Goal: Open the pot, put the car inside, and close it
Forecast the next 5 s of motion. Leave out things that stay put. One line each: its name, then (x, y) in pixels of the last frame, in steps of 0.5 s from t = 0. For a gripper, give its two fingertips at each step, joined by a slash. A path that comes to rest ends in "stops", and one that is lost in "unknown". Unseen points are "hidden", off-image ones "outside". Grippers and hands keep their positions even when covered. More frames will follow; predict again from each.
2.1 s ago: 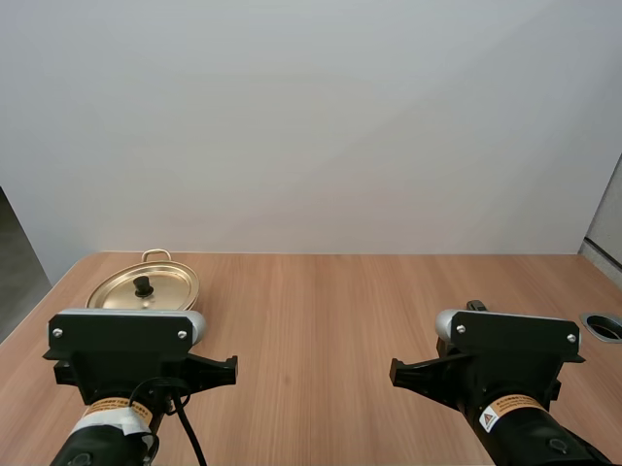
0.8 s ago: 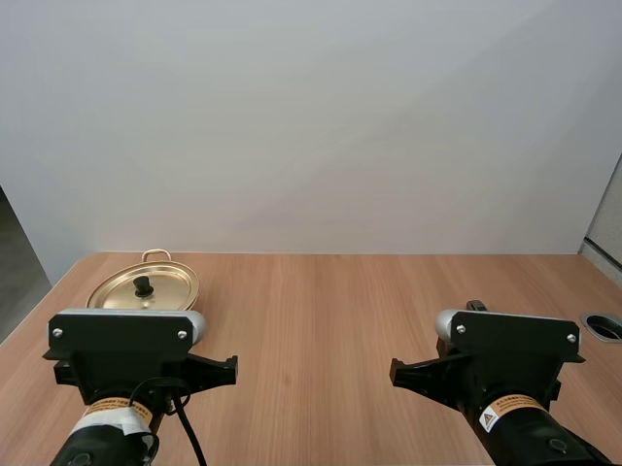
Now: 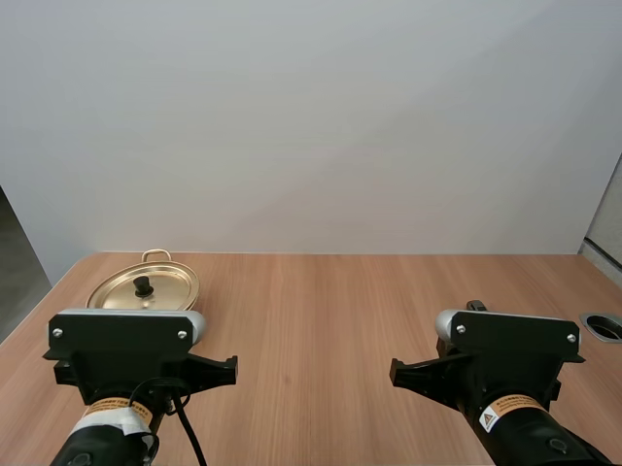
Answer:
robot's left gripper: (178, 326)/(178, 326) (178, 326)/(178, 326) (178, 326)/(178, 326) (178, 326)/(178, 326) (168, 302)/(168, 302) (127, 221)/(127, 221) (112, 190)/(112, 190) (117, 198)/(117, 198) (108, 203)/(159, 223) (118, 241)/(173, 245) (124, 273)/(175, 274)
robot's right gripper: (448, 345)/(448, 345) (448, 345)/(448, 345) (448, 345)/(448, 345) (465, 343)/(465, 343) (469, 322)/(469, 322) (468, 215)/(468, 215) (487, 181)/(487, 181) (490, 191)/(490, 191) (457, 227)/(504, 209) (456, 231)/(505, 214) (461, 238)/(510, 220)

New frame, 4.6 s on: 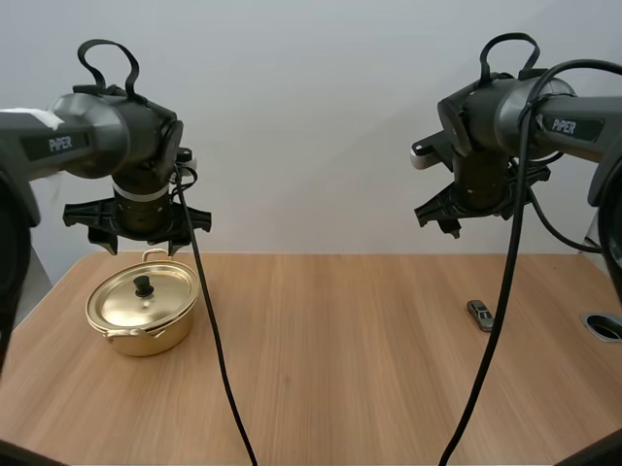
gold pot lid with black knob: (142, 294) (141, 295) (141, 295) (144, 297) (135, 275) (114, 190) (120, 165) (118, 168) (116, 174) (114, 182) (90, 157)
dark gray toy car: (481, 316) (481, 316) (481, 316) (481, 316) (481, 316) (481, 316) (481, 316) (481, 316) (481, 316) (481, 316) (475, 275)
robot's left gripper: (123, 246)/(177, 248) (120, 278)/(171, 279) (131, 282)/(179, 283) (141, 289)/(161, 289) (135, 261)/(154, 262) (113, 173)/(135, 176) (114, 144)/(138, 146) (113, 148)/(138, 149) (112, 154)/(136, 156) (109, 161)/(134, 163) (95, 141)/(122, 143)
robot's right gripper: (456, 231)/(505, 214) (462, 238)/(511, 220) (461, 237)/(510, 219) (462, 237)/(511, 220) (449, 238)/(500, 228) (456, 285)/(504, 281) (488, 313)/(536, 314) (475, 308)/(521, 309) (469, 308)/(514, 310) (466, 322)/(506, 322) (476, 308)/(496, 307)

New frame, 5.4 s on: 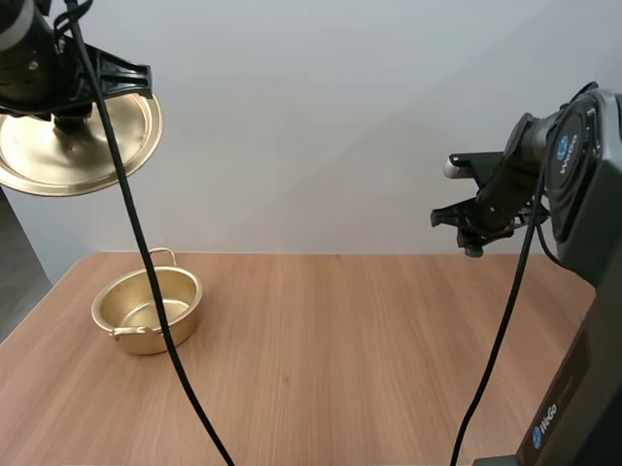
gold pot lid with black knob: (71, 138) (45, 104) (16, 83) (8, 75) (0, 68) (0, 69) (0, 69) (0, 69) (0, 68) (0, 85) (24, 132)
dark gray toy car: (470, 243) (338, 228) (253, 240) (204, 253) (155, 267) (158, 288) (159, 300) (157, 304) (157, 311) stops
robot's left gripper: (55, 107)/(89, 109) (25, 82)/(64, 86) outside/(32, 62) outside outside outside outside outside outside outside outside
robot's right gripper: (461, 241)/(481, 241) (331, 228)/(347, 225) (239, 240)/(256, 231) (157, 268)/(174, 256) (140, 271)/(156, 259) (144, 301)/(159, 289) (146, 305)/(161, 294) (140, 301)/(169, 280) (133, 280)/(163, 258) (143, 284)/(175, 258) (208, 194)/(238, 175)

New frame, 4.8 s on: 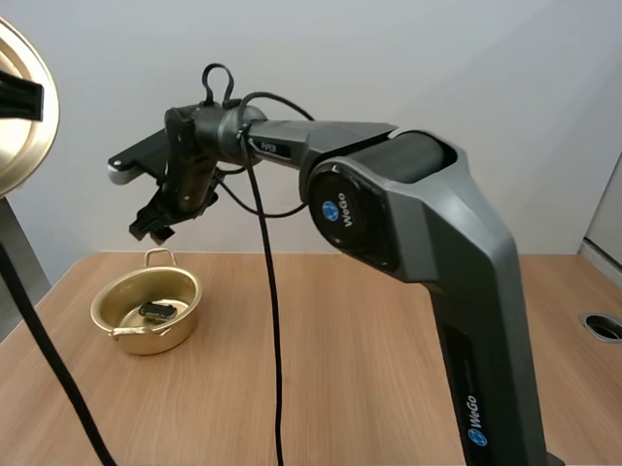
gold pot lid with black knob: (0, 109) (59, 167) (118, 225) (133, 260) (148, 295) (148, 296) (149, 297) (149, 298) (146, 295) stops
robot's left gripper: outside (11, 173)/(47, 181) (114, 211)/(137, 214) (138, 256)/(158, 257) (146, 281)/(165, 283) (151, 296)/(171, 297) (152, 299)/(171, 300) (122, 282)/(168, 291) (122, 228)/(147, 233) (122, 135)/(122, 135) (108, 87)/(108, 87)
robot's right gripper: (160, 238)/(194, 214) (293, 151)/(293, 150) (401, 87)/(401, 87) outside outside outside outside outside outside outside (458, 82)/(458, 82)

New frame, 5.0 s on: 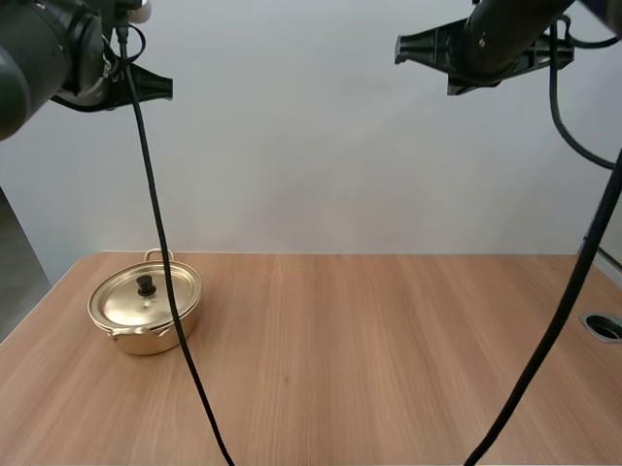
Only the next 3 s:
robot's left gripper: (108, 87)/(108, 87) (146, 112)/(146, 112) (156, 192)/(156, 192) (170, 315)/(170, 315) (183, 331)/(184, 331) stops
robot's right gripper: (458, 82)/(458, 82) (433, 166)/(433, 166) (434, 244)/(434, 244) (438, 276)/(438, 276) (444, 311)/(444, 311) (452, 339)/(452, 339) (450, 345)/(450, 345)

